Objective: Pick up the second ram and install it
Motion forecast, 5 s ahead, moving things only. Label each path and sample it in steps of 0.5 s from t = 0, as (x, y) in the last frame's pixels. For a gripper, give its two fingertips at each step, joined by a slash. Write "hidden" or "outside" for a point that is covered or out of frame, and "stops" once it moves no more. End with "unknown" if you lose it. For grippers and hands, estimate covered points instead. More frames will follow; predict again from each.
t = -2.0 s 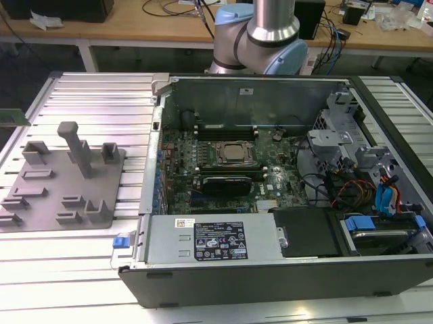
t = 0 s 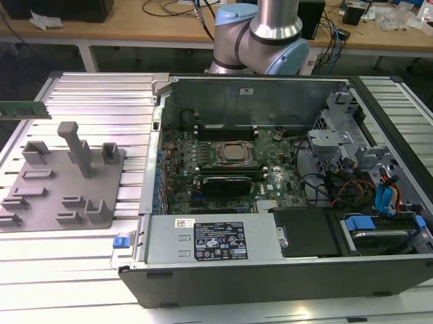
green RAM stick: (0, 110) (15, 110) (30, 110) (45, 110) (61, 110) (76, 110) (91, 110) (107, 110) (134, 111) (167, 111) (198, 112)
gripper: outside outside (19, 120)/(19, 120) (35, 120)/(35, 120) (49, 120)/(49, 120) (63, 119)/(63, 119) (78, 119)/(78, 119) (95, 119)/(95, 119) (121, 119)/(121, 119) (151, 119)/(151, 119) (185, 120)/(185, 120)

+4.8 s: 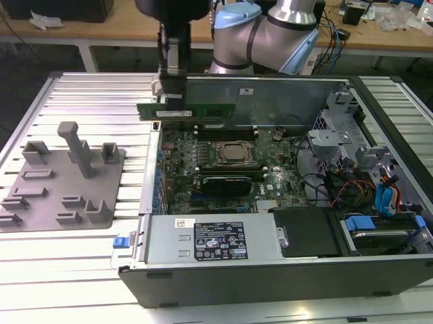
green RAM stick: (187, 111) (214, 112) (226, 113) (225, 113) (224, 115) (226, 117) (226, 119) (226, 122) (227, 126) (228, 130) (229, 133)
gripper: (171, 119)/(171, 119) (203, 120)/(203, 120) (216, 120)/(216, 120) (215, 117)/(215, 117) (214, 121)/(214, 121) (216, 122)/(216, 122) (216, 126)/(216, 126) (216, 129)/(216, 129) (216, 131)/(216, 131) (219, 135)/(219, 135) (221, 140)/(221, 140)

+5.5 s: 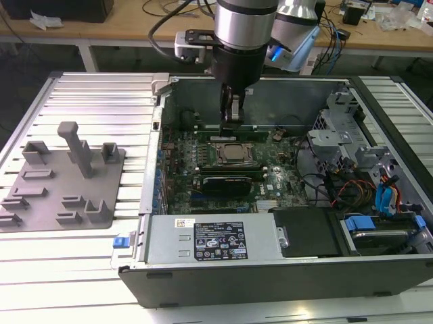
green RAM stick: (231, 137) (231, 137) (232, 138) (232, 139) (232, 142) (232, 145) (231, 147) (231, 150) (231, 152) (230, 154) (230, 156)
gripper: (223, 144)/(223, 144) (224, 145)/(224, 145) (224, 145)/(224, 145) (224, 145)/(224, 145) (223, 148)/(223, 148) (223, 152)/(223, 152) (223, 156)/(223, 156) (222, 158)/(222, 158) (222, 160)/(222, 160) stops

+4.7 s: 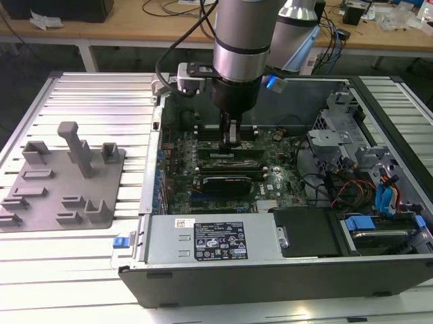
green RAM stick: (230, 154) (229, 157) (229, 159) (229, 160) (231, 161) (232, 162) stops
gripper: (222, 161)/(222, 161) (221, 164)/(221, 164) (221, 166)/(221, 166) (221, 166)/(221, 166) (224, 168)/(224, 168) (224, 169)/(224, 169) stops

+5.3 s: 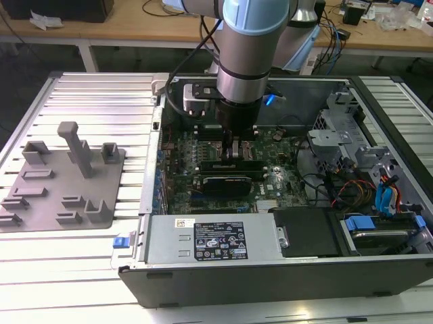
gripper: (224, 172)/(224, 172) (224, 172)/(224, 172) (224, 172)/(224, 172) (224, 173)/(224, 173) (223, 174)/(223, 174) (223, 175)/(223, 175) (223, 174)/(223, 176) (223, 171)/(224, 174) (224, 165)/(225, 168) (229, 164)/(230, 167) (232, 164)/(232, 167)

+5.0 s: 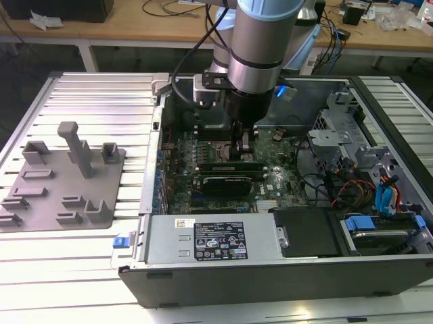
gripper: (232, 164)/(232, 167) (232, 166)/(232, 166) (233, 166)/(233, 166) (233, 166)/(233, 166) (234, 166)/(234, 166) (235, 166)/(235, 166) (240, 166)/(240, 166) (246, 165)/(246, 165) (252, 165)/(252, 165) (257, 165)/(257, 165) (259, 166)/(259, 166)

